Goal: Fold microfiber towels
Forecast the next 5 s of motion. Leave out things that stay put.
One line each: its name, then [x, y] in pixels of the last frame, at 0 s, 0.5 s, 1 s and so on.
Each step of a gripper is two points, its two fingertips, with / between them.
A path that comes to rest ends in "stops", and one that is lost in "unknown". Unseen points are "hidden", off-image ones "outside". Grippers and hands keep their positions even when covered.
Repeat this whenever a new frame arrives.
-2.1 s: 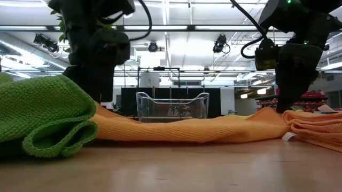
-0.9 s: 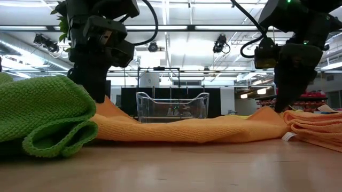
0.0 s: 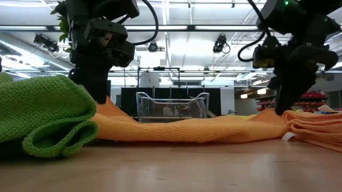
orange microfiber towel: [184, 127] [187, 99] [187, 74] [176, 49] [186, 98] [184, 97] [176, 64] [178, 100] [178, 108] [181, 115] [181, 125]
robot's left gripper: [102, 104]/[103, 104] [113, 39]/[114, 39] [119, 19]/[119, 18] [111, 2]/[111, 2] [49, 103]/[49, 103] [97, 63]/[97, 63] [124, 8]/[124, 8] [67, 88]/[67, 88] [83, 93]/[83, 93] [101, 103]/[101, 103] [100, 105]/[104, 106]
robot's right gripper: [278, 115]/[278, 115] [253, 48]/[253, 48] [236, 13]/[236, 13] outside [301, 79]/[301, 79] [254, 55]/[254, 55] [230, 8]/[230, 8] [270, 69]/[270, 69] [262, 85]/[262, 85] [248, 99]/[248, 99] [243, 102]/[247, 103]

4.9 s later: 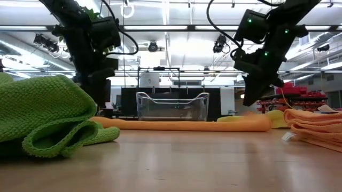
orange microfiber towel: [181, 125] [181, 125] [178, 127] [178, 127] [181, 127] [187, 127] [187, 127] [192, 135] [192, 135] [205, 138] [254, 149]
green microfiber towel: [45, 116] [45, 116] [45, 116] [44, 116] [44, 116] [43, 116] [43, 116] [36, 117] stops
robot's left gripper: [100, 105]/[103, 106] [116, 114]/[116, 113] [101, 121]/[101, 120] [128, 92]/[128, 92] [106, 129]/[106, 129] [161, 80]/[161, 80] [106, 94]/[106, 94] [115, 87]/[115, 87] [155, 81]/[155, 81] [149, 95]/[149, 95] [177, 87]/[178, 84]
robot's right gripper: [245, 105]/[247, 105] [237, 96]/[242, 100] [244, 129]/[244, 129] [229, 98]/[229, 98] [227, 134]/[227, 134] [227, 88]/[227, 88] [166, 118]/[166, 118] [253, 116]/[253, 116] [222, 42]/[222, 42] [223, 154]/[223, 154] [288, 43]/[288, 43]

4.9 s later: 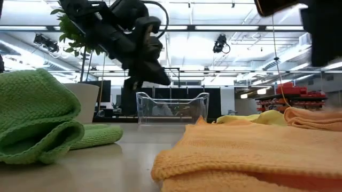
orange microfiber towel: [254, 149] [254, 149] [254, 149] [254, 149] [253, 149] [251, 146] [251, 148] [251, 149] [256, 150] [261, 154] [261, 154]
robot's left gripper: [170, 84]/[171, 82] [196, 105]/[202, 99] [198, 120]/[203, 119] [202, 121]/[204, 120] [202, 111]/[202, 111] [185, 112]/[185, 111] [179, 126]/[180, 126] [157, 108]/[161, 104] [193, 133]/[197, 131] [190, 143]/[192, 142] [196, 107]/[198, 106]
robot's right gripper: [314, 64]/[314, 65] [260, 27]/[260, 28] [266, 36]/[266, 36] [269, 41]/[269, 41] [269, 41]/[269, 41] [261, 47]/[261, 47] [251, 81]/[251, 81] [220, 114]/[220, 114] [222, 124]/[222, 124] [225, 125]/[225, 125] [222, 114]/[222, 114]

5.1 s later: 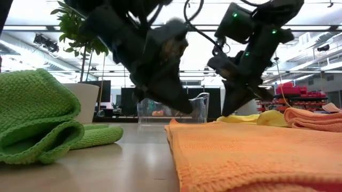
orange microfiber towel: [261, 154] [258, 152] [255, 151] [254, 150] [254, 150] [254, 150] [255, 150] [255, 150] [231, 129] [195, 82] [191, 59]
robot's left gripper: [190, 114]/[191, 113] [176, 132]/[177, 132] [179, 98]/[179, 97] [167, 109]/[174, 103] [146, 142]/[174, 123] [148, 151]/[173, 134] [154, 156]/[177, 140] [155, 154]/[163, 149] [172, 107]/[172, 106] [172, 13]/[172, 13] [168, 8]/[170, 5]
robot's right gripper: [225, 116]/[225, 116] [239, 136]/[239, 136] [249, 97]/[249, 97] [262, 104]/[263, 105] [242, 108]/[251, 115] [248, 125]/[259, 135] [245, 125]/[255, 137] [249, 136]/[252, 139] [238, 104]/[239, 107] [224, 31]/[225, 34] [222, 19]/[222, 22]

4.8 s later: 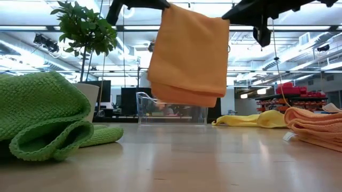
orange microfiber towel: [189, 58] [194, 62] [195, 64] [151, 55] [173, 106] [186, 120] [188, 122] [189, 123] stops
robot's left gripper: [169, 6]/[169, 6] [165, 15]/[169, 10] [167, 21]/[168, 21] outside [149, 96]/[149, 96] [150, 111]/[154, 110] [128, 84]/[138, 83] [152, 113]/[156, 110] [153, 129]/[156, 128] [151, 130]/[154, 129] [150, 131]/[152, 130]
robot's right gripper: [222, 19]/[223, 22] [221, 18]/[221, 21] [223, 7]/[223, 11] outside [203, 92]/[205, 94] [200, 99]/[202, 100] [203, 84]/[213, 91] [217, 98]/[230, 109] [217, 99]/[231, 110] [216, 109]/[230, 120] [212, 111]/[214, 112]

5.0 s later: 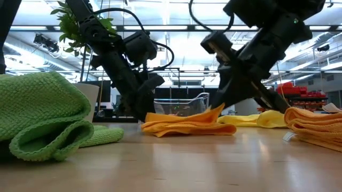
orange microfiber towel: [190, 124] [191, 123] [191, 124] [191, 124] [190, 124] [186, 125] [179, 126] [172, 126] stops
robot's left gripper: [150, 131]/[152, 130] [149, 131]/[151, 131] [148, 132]/[150, 131] [148, 132]/[150, 132] [147, 133]/[149, 132] [139, 134]/[141, 134] [121, 123]/[122, 122] [131, 96]/[136, 92] [142, 118]/[153, 109] [148, 128]/[158, 121] [150, 132]/[154, 130]
robot's right gripper: [212, 111]/[214, 112] [217, 109]/[218, 109] [225, 114]/[226, 114] [222, 94]/[232, 104] [191, 101]/[194, 103] [214, 121]/[214, 121] [213, 77]/[213, 78] [237, 102]/[238, 103] [226, 105]/[240, 118] [213, 114]/[233, 133] [213, 121]/[225, 132]

